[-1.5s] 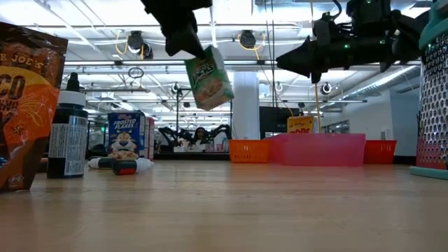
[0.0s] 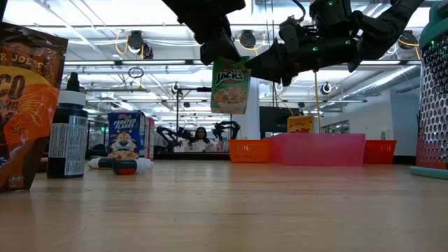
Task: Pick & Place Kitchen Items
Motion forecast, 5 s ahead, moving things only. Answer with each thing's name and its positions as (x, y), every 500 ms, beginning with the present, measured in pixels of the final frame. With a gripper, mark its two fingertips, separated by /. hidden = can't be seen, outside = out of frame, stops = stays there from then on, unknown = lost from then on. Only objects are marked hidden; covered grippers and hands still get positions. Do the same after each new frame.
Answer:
green Apple Jacks cereal box: (231, 85) (238, 89) (244, 93) (264, 101) (284, 111) (293, 119) (303, 127) (308, 134) (310, 137) (316, 132) (319, 130)
robot's left gripper: (240, 57)/(240, 57) (245, 55)/(245, 55) (232, 56)/(232, 56) (219, 68)/(219, 70) (211, 90)/(212, 91) (209, 96)/(209, 97) (209, 97)/(209, 97) (210, 97)/(210, 98) (209, 97)/(210, 98) (209, 97)/(209, 98) (206, 99)/(206, 100)
robot's right gripper: (245, 65)/(247, 73) (245, 66)/(247, 70) (248, 75)/(248, 75) (265, 86)/(265, 86) (289, 97)/(290, 97) (305, 110)/(305, 110) (307, 113)/(308, 113) (306, 115)/(309, 116) (305, 117)/(311, 117) (303, 112)/(312, 110) (311, 114)/(320, 112)

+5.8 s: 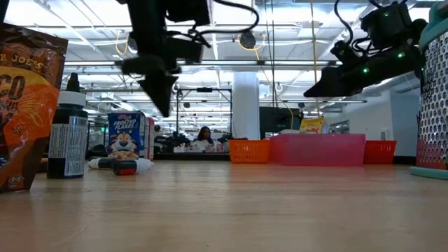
small yellowish food coloring bottle: (141, 164) (141, 164) (141, 164) (142, 163) (145, 163) (170, 139) (232, 56) (241, 40) (240, 39) stops
robot's left gripper: (167, 116)/(167, 117) (147, 119)/(146, 118) (139, 139)/(133, 139) (138, 158)/(130, 161) (131, 167)/(128, 168) (158, 150)/(157, 150) (232, 63)/(233, 62) (238, 47)/(239, 47) (238, 47)/(239, 46) (238, 47)/(239, 46) (240, 43)/(241, 41)
robot's right gripper: (304, 94)/(313, 94) (302, 91)/(310, 91) (301, 87)/(309, 88) (301, 87)/(309, 88) (301, 86)/(308, 88) (298, 79)/(305, 82) (289, 45)/(290, 53) (253, 35)/(253, 45) (240, 28)/(240, 38) (240, 27)/(240, 34) (240, 27)/(240, 30)

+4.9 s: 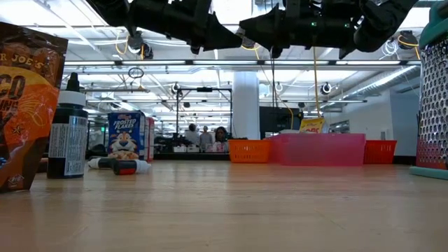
small yellowish food coloring bottle: (239, 36) (238, 37) (240, 53) (242, 70) (238, 104) (243, 123) (245, 150) (245, 155) stops
robot's left gripper: (240, 42)/(241, 41) (240, 44)/(241, 42) (232, 55)/(235, 54) (220, 70)/(224, 71) (195, 100)/(197, 101) (183, 108)/(184, 110) (172, 114)/(174, 116) (144, 88)/(144, 88) (105, 63)/(96, 58) (96, 53)/(87, 45) (90, 84)/(80, 79)
robot's right gripper: (240, 26)/(240, 31) (240, 29)/(240, 31) (242, 40)/(243, 42) (245, 56)/(246, 58) (237, 100)/(238, 100) (243, 119)/(245, 119) (242, 119)/(248, 121) (239, 119)/(245, 120) (236, 118)/(241, 119) stops

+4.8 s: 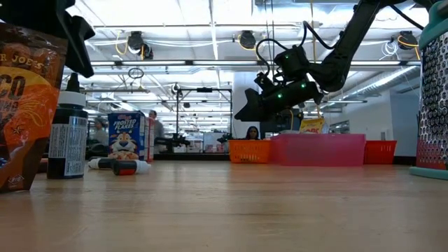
large dark bottle with nozzle cap: (69, 131) (76, 131) (77, 140) (77, 152) (77, 160) (77, 160) (77, 160) (79, 159) (86, 147) (124, 103) (179, 60)
small red food coloring bottle: (48, 165) (48, 165) (44, 165) (40, 165) stops
robot's left gripper: (94, 75)/(85, 70) (90, 98)/(79, 95) (81, 126)/(70, 130) (82, 127)/(82, 127) (113, 87)/(113, 87) (99, 108)/(91, 109) (92, 132)/(69, 137) (86, 157)/(61, 163) (84, 157)/(73, 159) (132, 106)/(127, 108) (194, 56)/(195, 56)
robot's right gripper: (236, 118)/(241, 119) (236, 118)/(241, 119) (235, 117)/(240, 119) (235, 117)/(240, 119) (235, 118)/(240, 119) (233, 117)/(237, 120) (233, 117)/(237, 120) (233, 117)/(237, 120) (233, 117)/(237, 120) (233, 117)/(237, 120) (222, 76)/(221, 83)

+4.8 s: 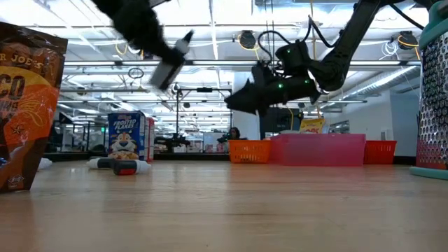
large dark bottle with nozzle cap: (171, 63) (191, 55) (207, 57) (214, 59) (222, 72) (235, 94) (244, 128) (245, 140) stops
robot's left gripper: (180, 65)/(179, 65) (200, 59)/(201, 58) (213, 54)/(214, 53) (222, 55)/(223, 54) (218, 60)/(222, 58) (193, 92)/(196, 92) (191, 91)/(194, 91) (191, 91)/(194, 91) (189, 93)/(192, 93) (147, 113)/(148, 115) (116, 124)/(121, 126)
robot's right gripper: (225, 100)/(227, 105) (220, 39)/(217, 46) (214, 30)/(214, 36) (210, 39)/(211, 44) (210, 45)/(211, 49) (222, 72)/(225, 74) (238, 114)/(242, 115) (236, 125)/(240, 126) (235, 125)/(243, 126) (233, 100)/(240, 102) (234, 69)/(239, 73)

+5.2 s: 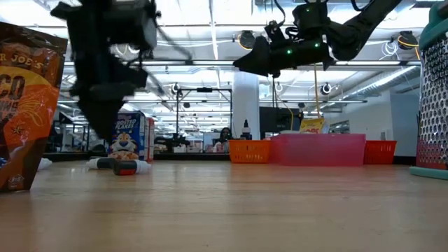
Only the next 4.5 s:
small dark food coloring bottle: hidden hidden hidden hidden hidden hidden (126, 157) (168, 128) (204, 92) (217, 65)
robot's left gripper: (99, 137)/(106, 141) (96, 157)/(104, 160) (105, 157)/(109, 159) (120, 154)/(122, 156) (121, 152)/(111, 161) (119, 163)/(108, 169) (112, 170)/(111, 171) (170, 135)/(170, 136) (217, 81)/(218, 81) (225, 55)/(227, 54)
robot's right gripper: (234, 64)/(239, 68) (234, 66)/(239, 70) (234, 67)/(239, 70) (234, 67)/(239, 70) (234, 69)/(240, 72) (234, 71)/(240, 74) (234, 72)/(240, 75) (229, 64)/(232, 70) (225, 57)/(227, 63) (222, 45)/(223, 51)

